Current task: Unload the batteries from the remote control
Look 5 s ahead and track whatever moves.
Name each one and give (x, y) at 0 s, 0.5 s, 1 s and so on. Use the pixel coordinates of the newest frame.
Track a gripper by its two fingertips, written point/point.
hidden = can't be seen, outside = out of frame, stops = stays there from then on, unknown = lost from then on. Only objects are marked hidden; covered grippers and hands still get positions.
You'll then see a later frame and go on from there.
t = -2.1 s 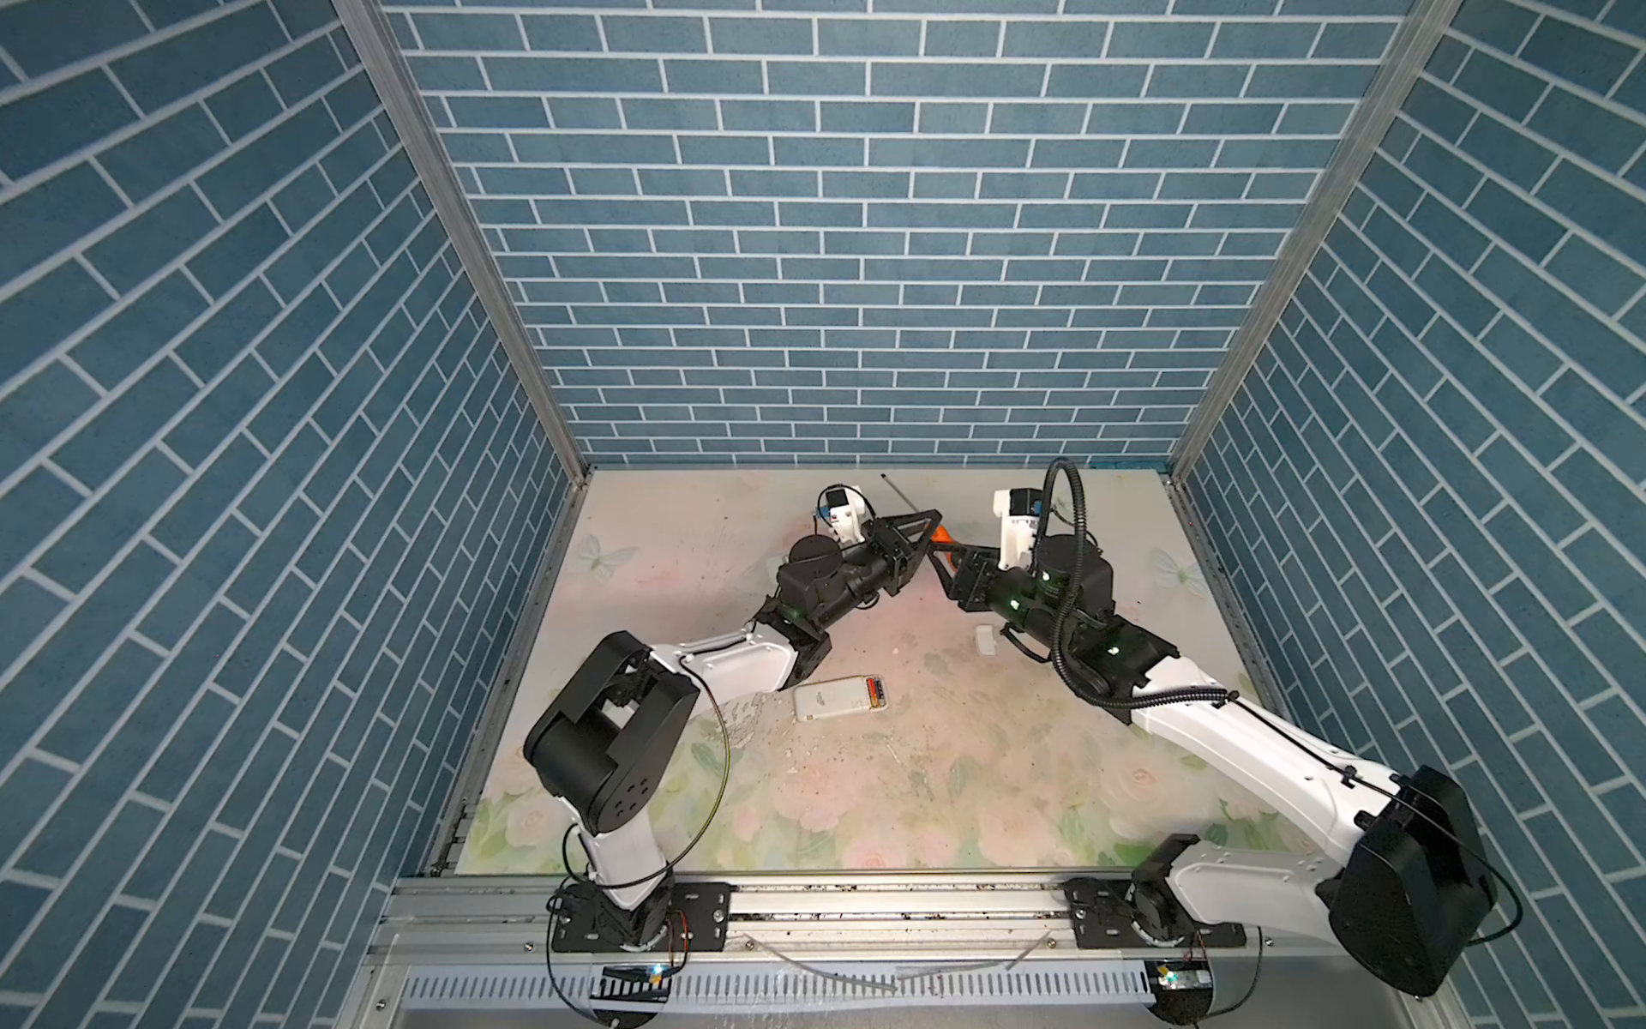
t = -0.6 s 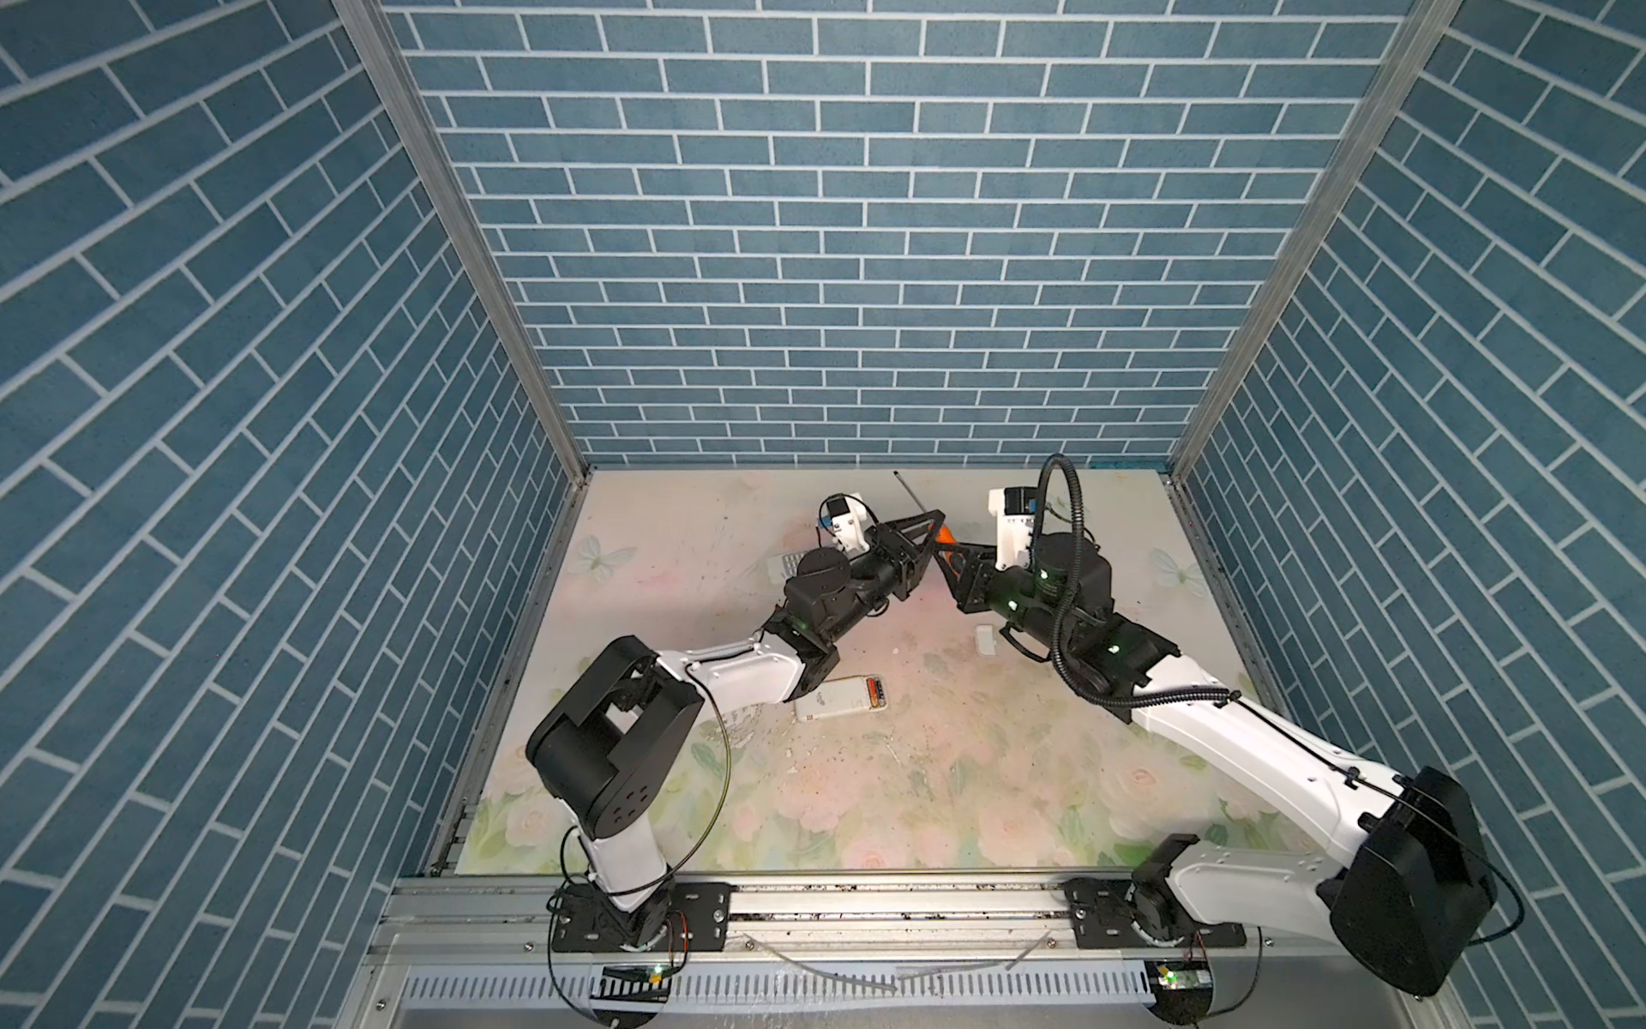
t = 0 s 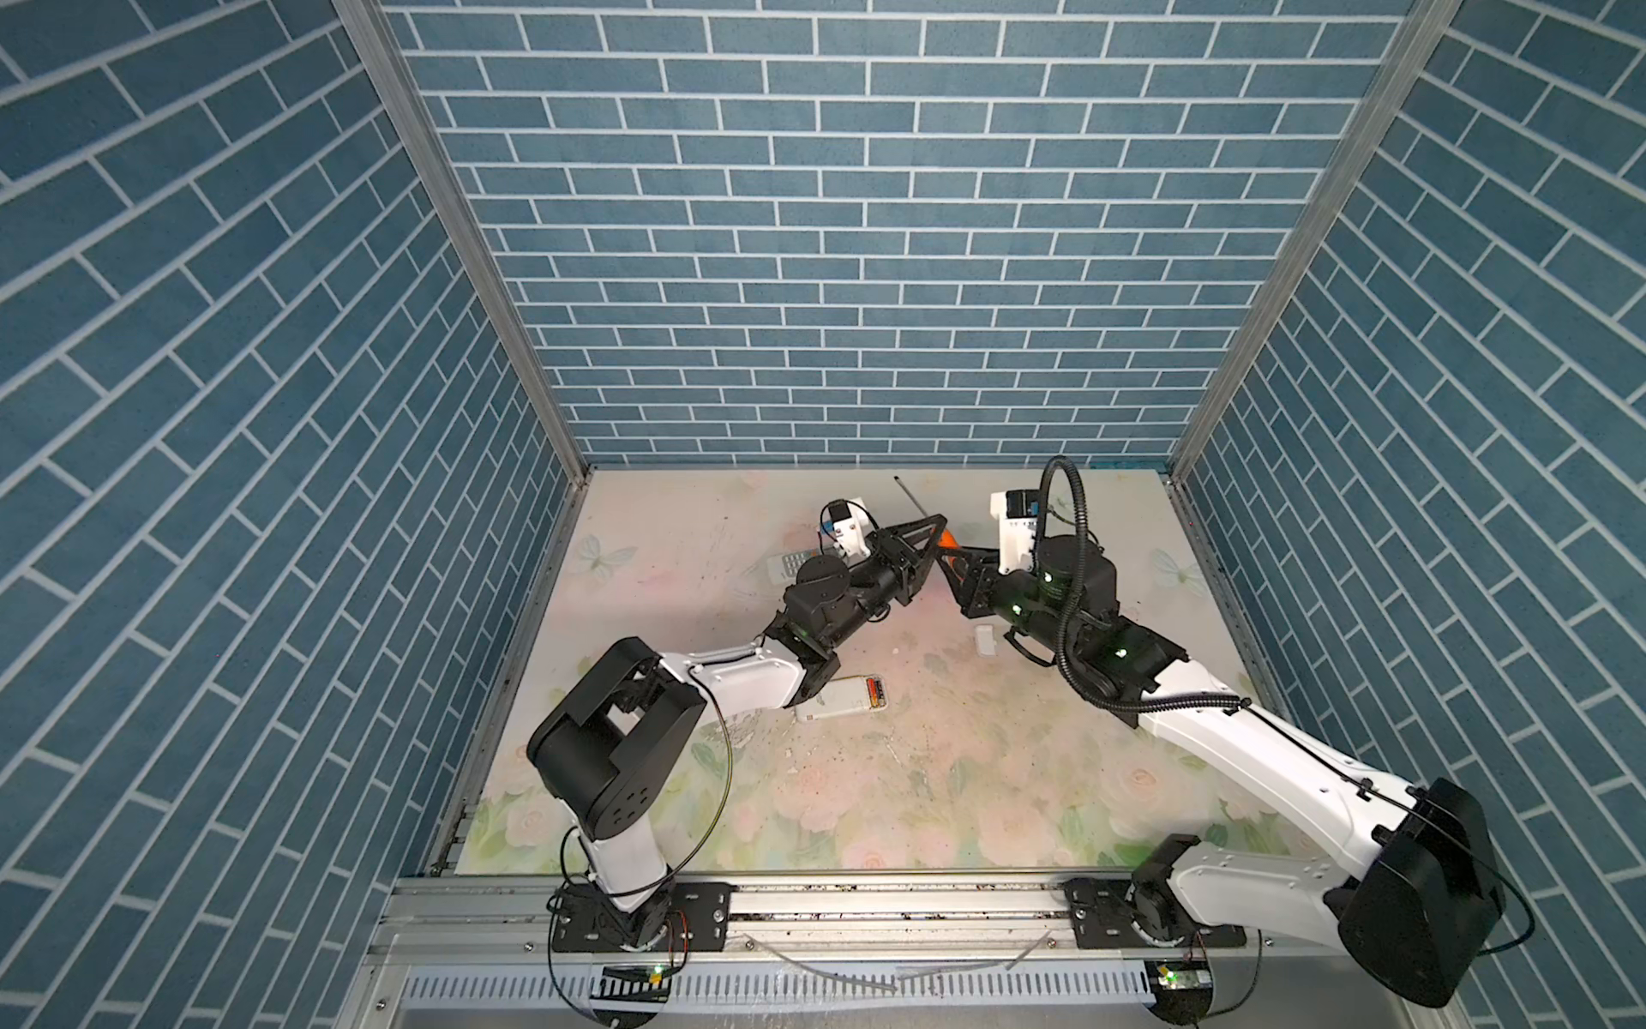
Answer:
orange-handled screwdriver: (939, 530) (939, 530) (939, 537) (944, 543) (963, 553) (983, 586) (985, 648) (968, 677) stops
robot's left gripper: (946, 529)/(946, 521) (947, 530)/(947, 522) (946, 536)/(946, 528) (953, 545)/(953, 537) (948, 569)/(952, 557) (874, 592)/(882, 579) (808, 664)/(837, 654) (801, 676)/(839, 682) (812, 689)/(857, 712) (809, 679)/(857, 716) (798, 694)/(838, 726)
robot's right gripper: (940, 549)/(953, 548) (943, 548)/(956, 547) (942, 554)/(955, 553) (950, 564)/(963, 562) (967, 567)/(981, 565) (991, 599)/(1006, 598) (990, 676)/(1006, 677) (963, 697)/(980, 699) (964, 683)/(981, 686) (985, 678)/(1002, 682) (981, 676)/(997, 681)

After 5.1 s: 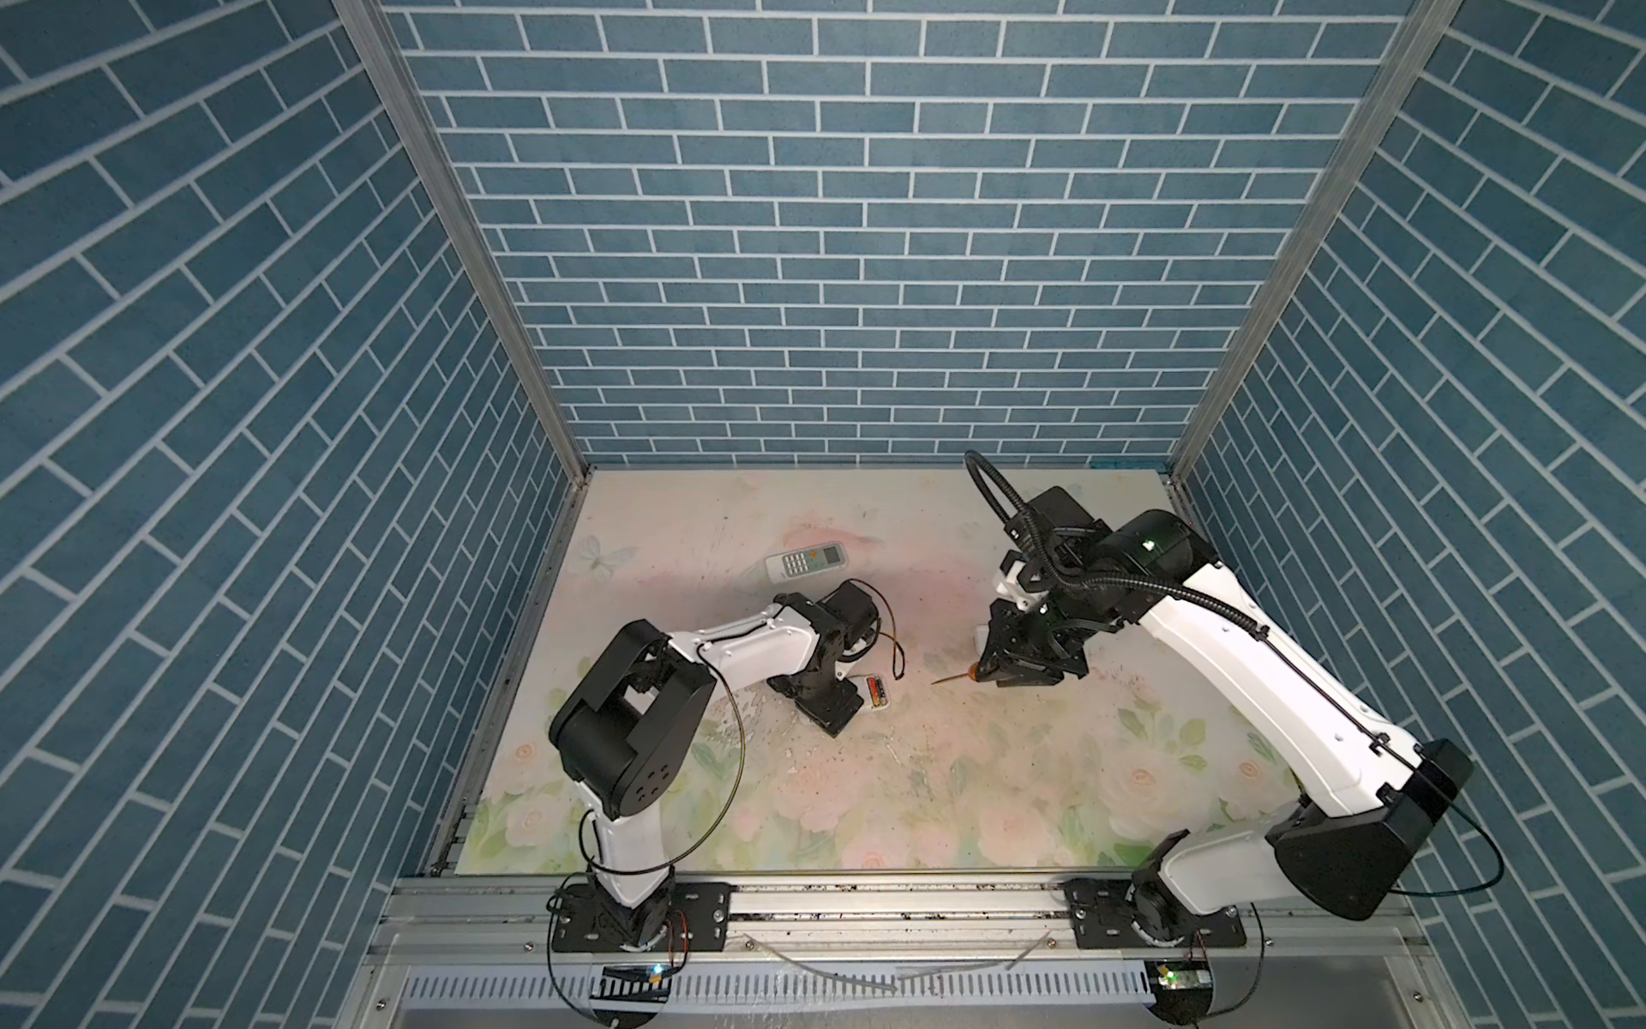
orange-handled screwdriver: (977, 671) (969, 675) (958, 672) (943, 666) (927, 665) stops
robot's left gripper: (798, 695)/(837, 726) (810, 702)/(843, 727) (807, 683)/(846, 703) (811, 697)/(839, 701) (816, 698)/(843, 702) (819, 693)/(846, 698) stops
robot's right gripper: (980, 676)/(996, 680) (975, 678)/(991, 682) (959, 677)/(976, 679) (940, 663)/(956, 665) (927, 666)/(943, 666) stops

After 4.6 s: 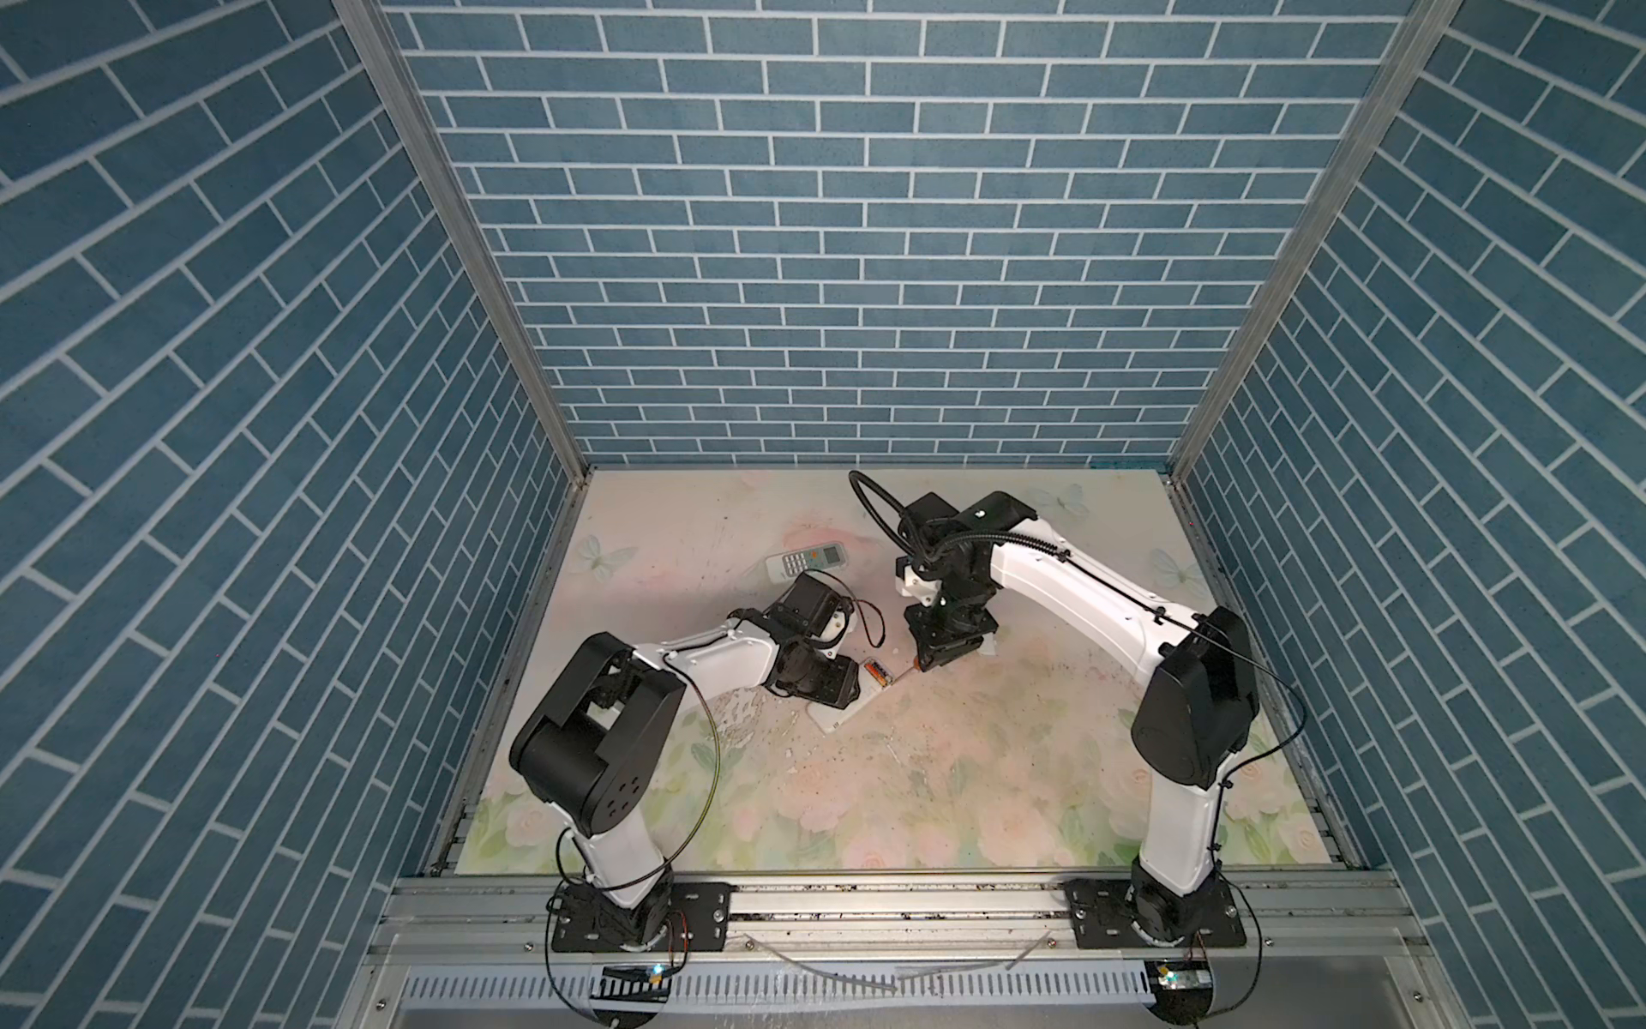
robot's left gripper: (830, 687)/(857, 695) (831, 687)/(858, 694) (831, 687)/(858, 694) (831, 686)/(858, 694) (832, 685)/(859, 693) (835, 685)/(861, 692) (829, 685)/(865, 694) (833, 712)/(876, 727) (818, 704)/(860, 721) stops

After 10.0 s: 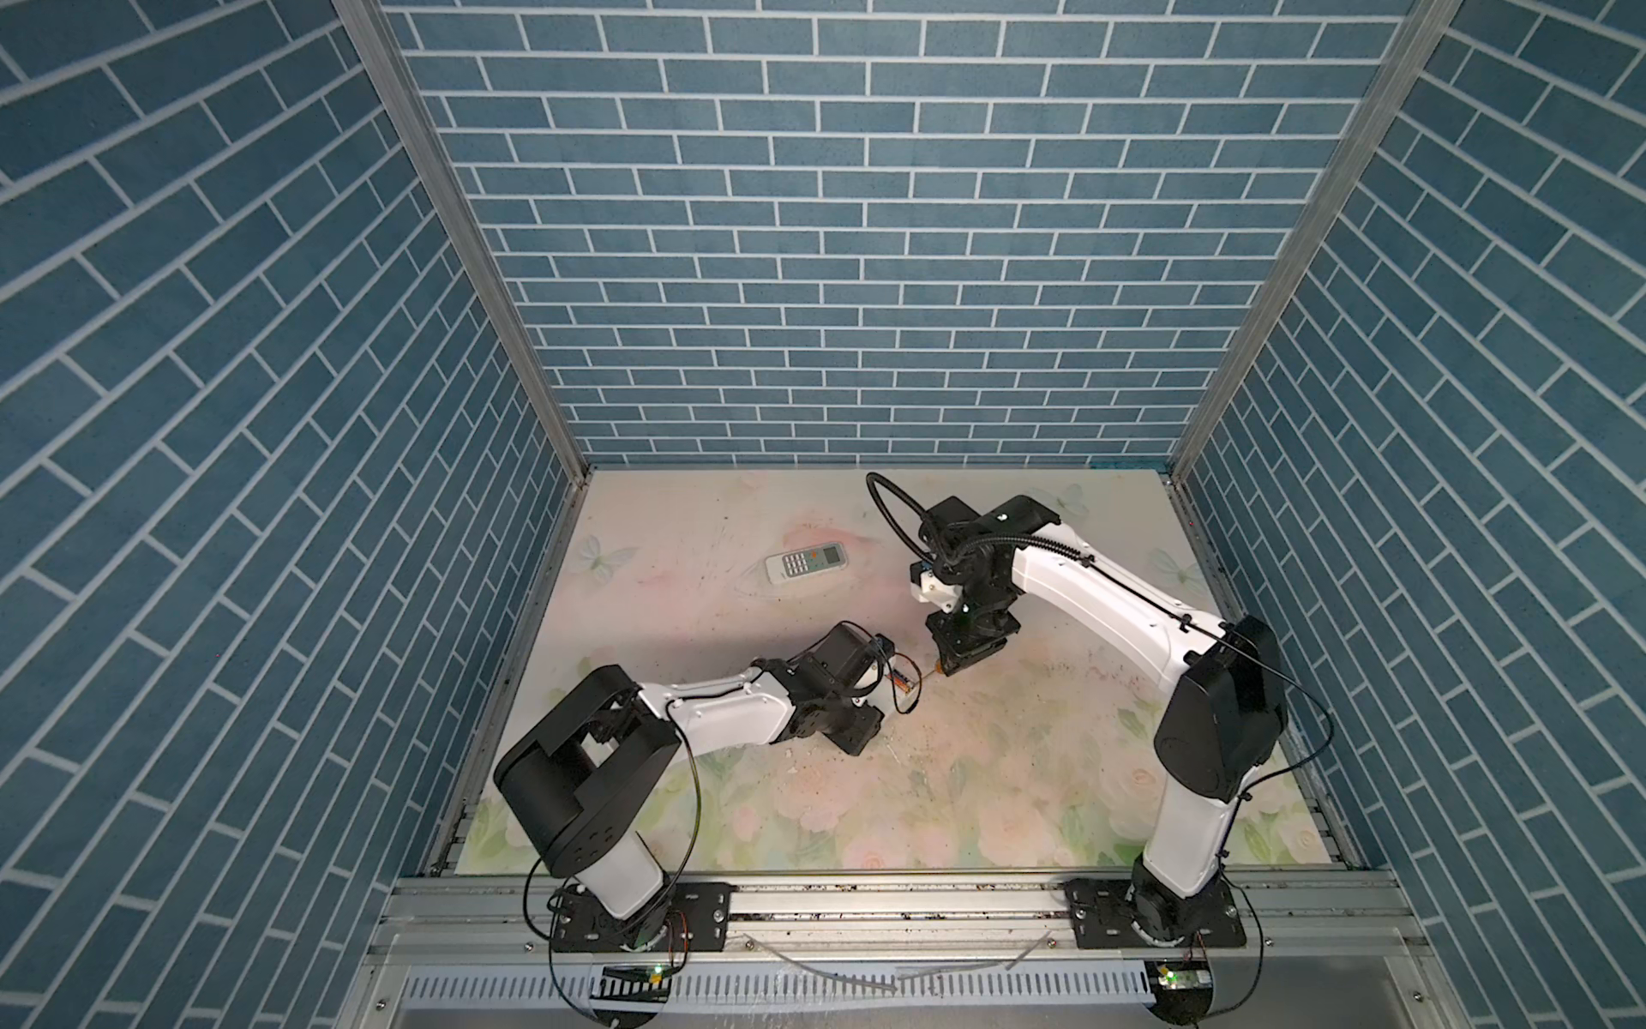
orange-handled screwdriver: (939, 666) (941, 669) (944, 672) (944, 674) (937, 669) (932, 658) (959, 654) (996, 649) (1014, 669) (1012, 685) (1007, 685)
white remote with open battery compartment: (869, 692) (869, 692) (869, 692) (869, 692) (869, 692) (869, 692) (878, 695) (901, 703) (910, 707) stops
small battery: (903, 679) (903, 679) (903, 679) (903, 677) (903, 665) (901, 635) (894, 607) (890, 594) stops
robot's left gripper: (851, 712)/(877, 733) (851, 712)/(877, 733) (851, 712)/(877, 733) (852, 713)/(878, 734) (852, 713)/(878, 734) (853, 712)/(879, 734) (854, 712)/(880, 734) (880, 711)/(899, 740) stops
robot's right gripper: (948, 671)/(961, 665) (949, 672)/(961, 666) (948, 677)/(960, 671) (947, 677)/(959, 671) (940, 677)/(952, 672) (931, 664)/(943, 658) (962, 656)/(975, 651) (997, 653)/(1010, 650) (1017, 671)/(1031, 671) (1013, 688)/(1027, 691) (1009, 692)/(1021, 694)

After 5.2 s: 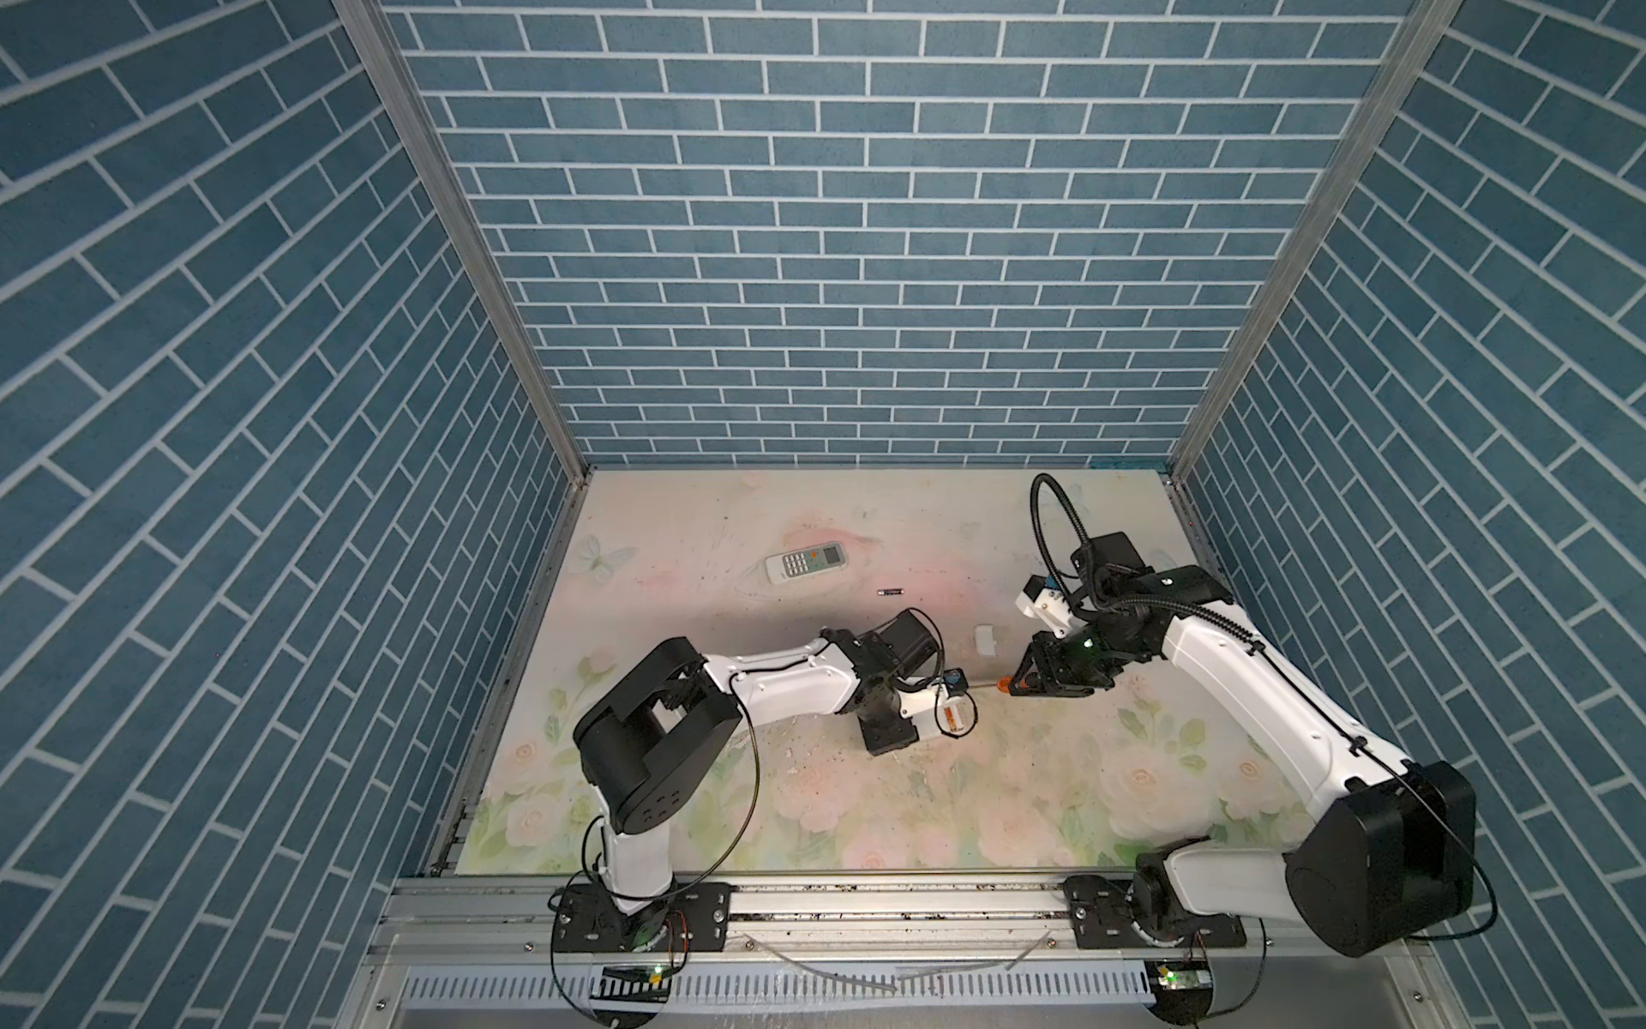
orange-handled screwdriver: (1008, 684) (1013, 689) (1016, 692) (1005, 694) (999, 695) (994, 687) (981, 671) (985, 661) (993, 642) stops
white remote with open battery compartment: (916, 715) (903, 712) (894, 709) (894, 707) (895, 704) (895, 702) (895, 702) (895, 702) hidden hidden (905, 679)
robot's left gripper: (894, 712)/(904, 745) (876, 710)/(886, 742) (868, 696)/(884, 731) (874, 691)/(891, 725) (870, 681)/(890, 713) (863, 690)/(886, 720) (869, 686)/(893, 715) (851, 661)/(888, 689) (872, 741)/(896, 752) (880, 740)/(904, 748) (853, 703)/(882, 708)
robot's right gripper: (1013, 690)/(1024, 691) (1019, 697)/(1032, 697) (1021, 701)/(1033, 701) (1011, 702)/(1023, 702) (1002, 699)/(1014, 699) (997, 696)/(1011, 696) (980, 672)/(993, 673) (988, 665)/(1001, 666) (999, 649)/(1012, 650) stops

